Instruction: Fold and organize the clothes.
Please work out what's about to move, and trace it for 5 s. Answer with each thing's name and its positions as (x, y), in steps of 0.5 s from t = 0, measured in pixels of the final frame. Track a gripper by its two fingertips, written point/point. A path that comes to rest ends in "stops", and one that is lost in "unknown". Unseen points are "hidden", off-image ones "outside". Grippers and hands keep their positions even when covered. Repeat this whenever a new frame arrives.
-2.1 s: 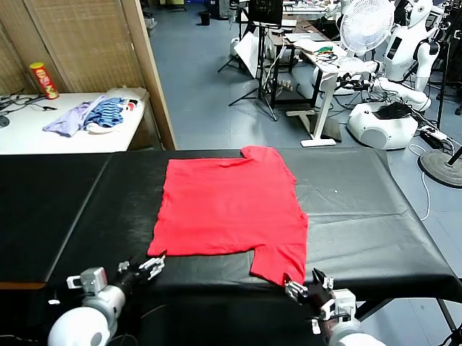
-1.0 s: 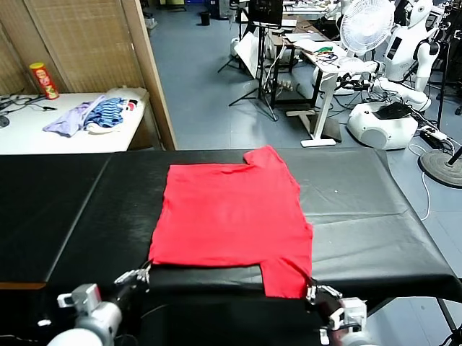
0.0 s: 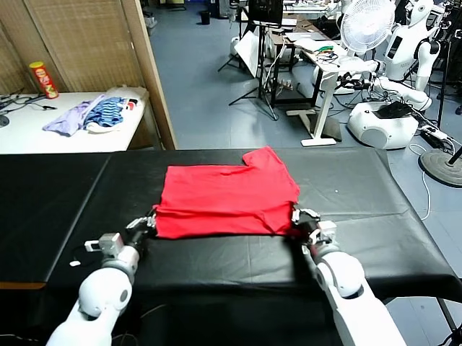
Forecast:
red T-shirt with bear print: (231, 199) (231, 199) (231, 199) (230, 211) (230, 223) (230, 225) (230, 225) (230, 225) (229, 223) (229, 222) (227, 227)
robot's left gripper: (155, 210)/(157, 210) (148, 226)/(173, 225) (159, 231)/(169, 230) (150, 239)/(153, 239) (143, 265)/(146, 265) (128, 255)/(158, 259) (148, 191)/(172, 189) (157, 184)/(178, 182) (168, 184)/(171, 184) (165, 178)/(167, 178) (156, 193)/(158, 193)
robot's right gripper: (290, 203)/(284, 204) (309, 220)/(283, 226) (298, 231)/(294, 232) (310, 246)/(307, 246) (313, 260)/(299, 264) (326, 220)/(297, 226) (308, 177)/(284, 181) (291, 171)/(269, 173) (278, 174)/(273, 174) (281, 167)/(279, 167) (292, 191)/(290, 191)

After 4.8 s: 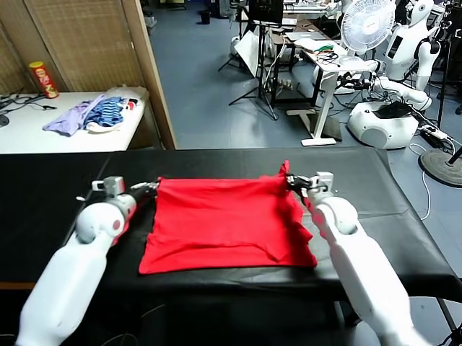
red T-shirt with bear print: (227, 223) (227, 234) (227, 241) (227, 241) (227, 241) (225, 241) (222, 239) (221, 239) (220, 238) (214, 237) (206, 235)
robot's left gripper: (160, 182)/(161, 182) (148, 210)/(150, 210) (146, 238)/(151, 239) (134, 218)/(160, 220) (150, 218)/(170, 216) (152, 214)/(154, 214) (145, 211)/(154, 211) (134, 227)/(159, 225) (151, 238)/(160, 237) (112, 225)/(115, 225) (145, 217)/(148, 217)
robot's right gripper: (288, 179)/(287, 179) (293, 212)/(291, 212) (297, 225)/(289, 226) (312, 201)/(287, 203) (297, 204)/(275, 206) (289, 206)/(287, 206) (295, 209)/(281, 209) (302, 208)/(276, 208) (298, 207)/(272, 209) (301, 206)/(275, 207) (306, 211)/(280, 212)

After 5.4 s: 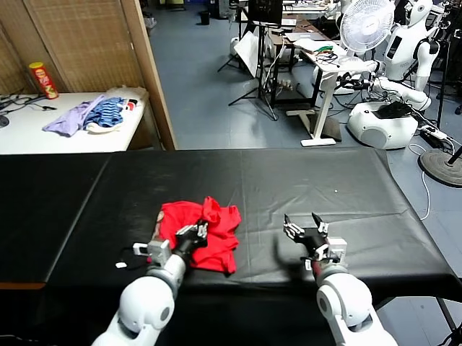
red T-shirt with bear print: (199, 234) (200, 236) (201, 236) (201, 236) (202, 235) (203, 235) (148, 222) (94, 209) (107, 217) (137, 230) (138, 229)
robot's left gripper: (206, 219)/(209, 220) (219, 222)/(229, 223) (186, 216)/(212, 216) (148, 221)/(174, 219) (157, 230)/(174, 222) (171, 228)/(174, 226) (142, 224)/(144, 225) (72, 192)/(75, 193) (157, 222)/(161, 224) (178, 212)/(207, 227) (152, 213)/(185, 225)
robot's right gripper: (309, 215)/(281, 215) (299, 214)/(272, 216) (260, 205)/(235, 211) (248, 209)/(224, 221) (259, 200)/(233, 206) (268, 203)/(242, 206) (286, 211)/(258, 215) (286, 212)/(259, 215) (281, 218)/(254, 222) (227, 230)/(203, 234) (185, 227)/(168, 226)

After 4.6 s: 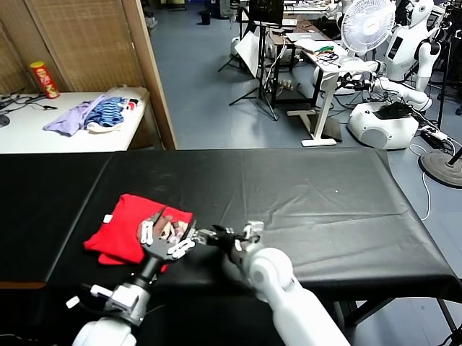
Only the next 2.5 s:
red T-shirt with bear print: (137, 230) (139, 229) (178, 214) (181, 215) stops
robot's left gripper: (171, 211)/(202, 225) (148, 214)/(181, 225) (137, 217)/(170, 225) (130, 234)/(161, 237) (117, 261)/(150, 262) (106, 288)/(140, 286)
robot's right gripper: (216, 230)/(192, 232) (181, 225)/(169, 224) (203, 203)/(200, 204) (262, 194)/(241, 213) (312, 240)/(282, 249) (317, 268)/(285, 274)

